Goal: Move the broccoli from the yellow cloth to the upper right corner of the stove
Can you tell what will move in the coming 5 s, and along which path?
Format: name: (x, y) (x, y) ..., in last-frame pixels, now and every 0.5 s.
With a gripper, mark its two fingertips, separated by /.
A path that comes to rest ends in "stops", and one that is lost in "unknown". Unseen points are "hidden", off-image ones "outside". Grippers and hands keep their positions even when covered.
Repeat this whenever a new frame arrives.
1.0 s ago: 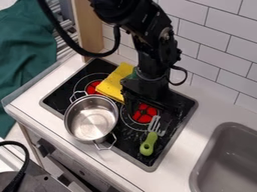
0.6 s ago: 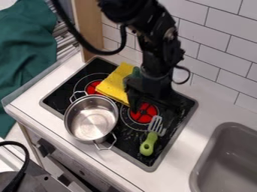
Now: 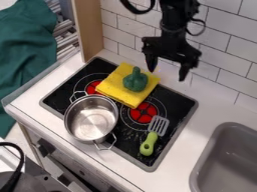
green toy broccoli: (136, 80) (136, 80) (136, 80) (136, 80) (136, 79) (146, 85) (157, 90) (169, 95) (182, 99) (188, 102) (189, 102)
black robot gripper: (151, 72)/(181, 81) (131, 66)/(160, 73) (127, 73)/(155, 79) (122, 78)/(147, 81) (128, 77)/(141, 79) (139, 82)/(152, 85) (150, 86)/(164, 90) (163, 90)/(176, 96) (175, 94)/(189, 100) (179, 97)/(195, 104) (168, 86)/(192, 95)

